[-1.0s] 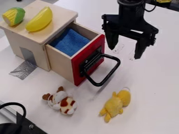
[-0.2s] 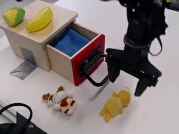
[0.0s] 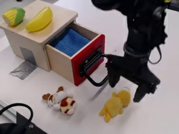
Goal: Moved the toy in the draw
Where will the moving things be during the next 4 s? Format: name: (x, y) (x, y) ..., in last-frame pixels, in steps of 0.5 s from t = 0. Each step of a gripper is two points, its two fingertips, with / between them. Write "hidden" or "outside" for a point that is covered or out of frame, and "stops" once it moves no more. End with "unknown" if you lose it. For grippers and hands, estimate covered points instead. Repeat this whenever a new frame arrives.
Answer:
yellow plush toy: (116, 105) (116, 105) (117, 102) (119, 89) (124, 46) (83, 34) (65, 37) (69, 35) (73, 32)
black robot gripper: (112, 87)/(136, 102) (97, 101)/(118, 117) (98, 104)/(114, 116) (106, 94)/(113, 100) (108, 54)/(115, 57) (67, 42)/(74, 46) (50, 44)/(56, 48) (54, 42)/(63, 45) (59, 39)/(70, 43)

